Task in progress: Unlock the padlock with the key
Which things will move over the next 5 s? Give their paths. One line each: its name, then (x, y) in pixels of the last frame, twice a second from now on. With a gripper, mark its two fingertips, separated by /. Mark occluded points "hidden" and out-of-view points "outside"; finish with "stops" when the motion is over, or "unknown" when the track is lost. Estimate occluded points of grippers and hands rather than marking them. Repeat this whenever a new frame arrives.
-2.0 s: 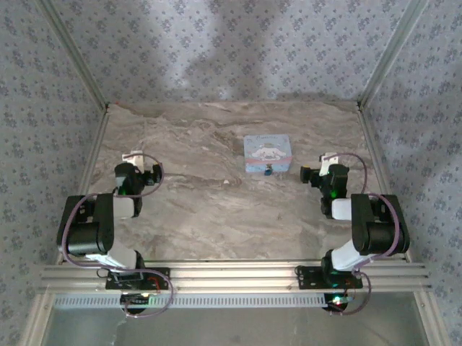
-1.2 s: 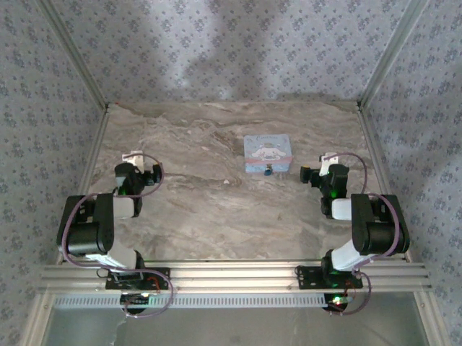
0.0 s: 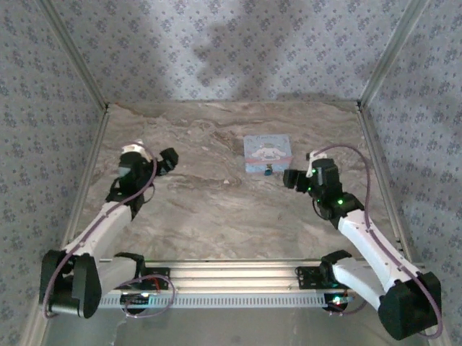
robot's left gripper: (153, 159)/(172, 150) (194, 167)/(212, 161) (196, 169)/(214, 162) (196, 170)/(214, 163) (196, 170)/(215, 163) (196, 170)/(215, 163) (196, 170)/(215, 163) (191, 165)/(208, 157) (207, 166)/(219, 157) (238, 163)/(245, 160) (245, 163)/(249, 161)
robot's right gripper: (289, 172)/(311, 173) (274, 216)/(292, 212) (269, 216)/(282, 213) (269, 218)/(279, 216) (271, 220)/(279, 218) (275, 223)/(282, 221) (278, 223)/(280, 222) (279, 219)/(279, 219) (269, 184)/(269, 184) (257, 170)/(257, 170) (251, 170)/(251, 170)

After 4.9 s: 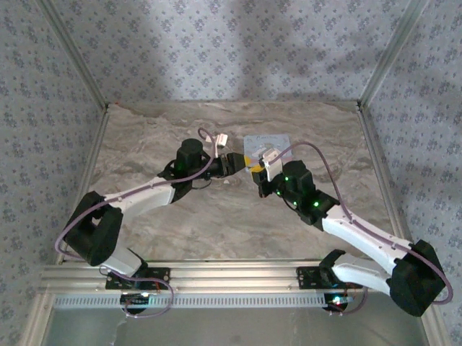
small blue padlock: hidden hidden hidden hidden hidden hidden hidden hidden (268, 171) (263, 172) (258, 173)
robot's left gripper: (244, 164)/(250, 161) (247, 161)/(248, 160) (246, 162)/(247, 162) (246, 162)/(246, 162) (246, 162)/(246, 162) (245, 162)/(245, 162) (245, 162)/(245, 162) (229, 155)/(241, 152) (235, 157)/(252, 153) (239, 167)/(254, 162) (231, 167)/(245, 162)
robot's right gripper: (252, 169)/(252, 169) (250, 170)/(250, 170) (250, 169)/(255, 166) (254, 166)/(261, 162) (245, 171)/(248, 169) (245, 172)/(247, 170) (247, 171)/(247, 171) (262, 168)/(262, 168) (280, 170)/(280, 170) stops

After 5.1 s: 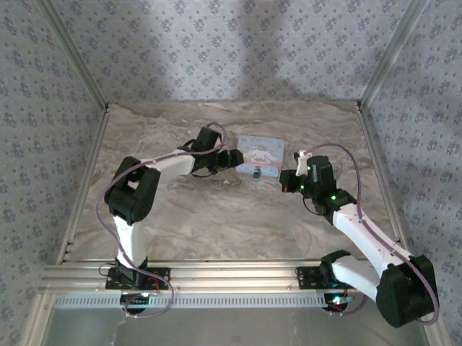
light blue cartoon tin box: (260, 156) (251, 155) (248, 155) (248, 155) (248, 155) (247, 156) (247, 156) (247, 156) (248, 157) (250, 161) (252, 162)
small blue padlock: (257, 173) (245, 172) (240, 172) hidden hidden hidden hidden hidden hidden hidden (247, 178)
robot's left gripper: (227, 167)/(241, 162) (210, 164)/(225, 158) (213, 167)/(229, 166) (227, 176)/(241, 179) (232, 171)/(245, 174) (234, 171)/(244, 174) (235, 173)/(243, 175) (236, 172)/(241, 173) (236, 174)/(240, 175) (241, 178)/(245, 178) (244, 181)/(247, 179)
robot's right gripper: (281, 174)/(281, 174) (273, 178)/(273, 178) (260, 164)/(260, 164) (256, 158)/(256, 158) (253, 160)/(253, 160) (251, 161)/(251, 161) (251, 161)/(251, 161) (250, 161)/(250, 161) (258, 161)/(258, 161) (261, 188)/(261, 188) (258, 193)/(258, 193)

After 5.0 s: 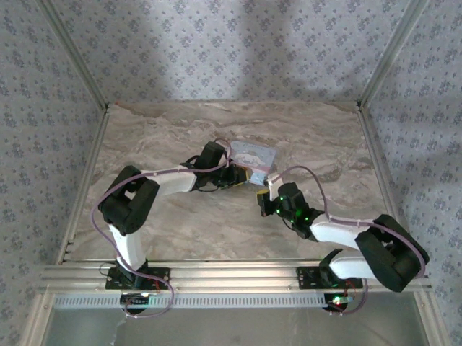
small silver key: (256, 189) (253, 187) (251, 184) (250, 184) stops
robot's right gripper: (258, 193)/(258, 193) (255, 192)/(255, 192) (254, 188)/(254, 188) (252, 189)/(252, 189) stops

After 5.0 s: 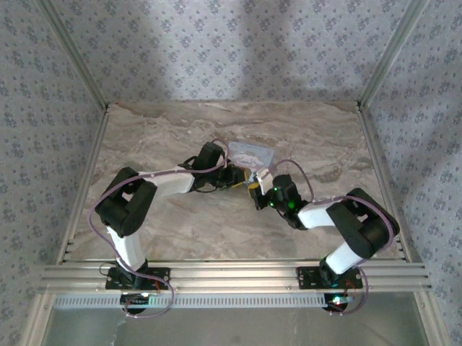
robot's right gripper: (250, 187)/(250, 187) (250, 184)/(250, 184) (249, 184)/(249, 184) (249, 183)/(249, 183) (249, 182)/(249, 182) (250, 182)/(250, 182) (251, 182)/(251, 182) (251, 182)/(251, 182) (248, 179)/(248, 179) (246, 177)/(246, 177) (248, 184)/(248, 184)

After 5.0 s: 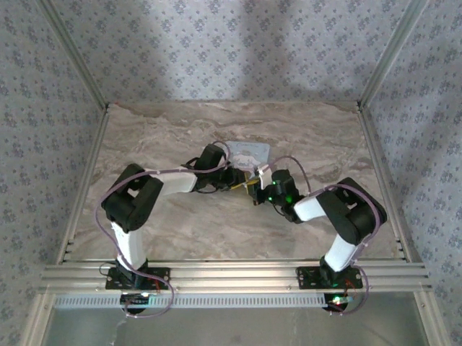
robot's left gripper: (242, 183)/(246, 181) (235, 190)/(244, 185) (233, 189)/(240, 182) (236, 190)/(243, 182) (239, 188)/(244, 182) (241, 189)/(245, 182) (242, 189)/(246, 183) (244, 187)/(246, 183) (244, 185)/(245, 183) (239, 189)/(243, 181) (240, 185)/(245, 176)

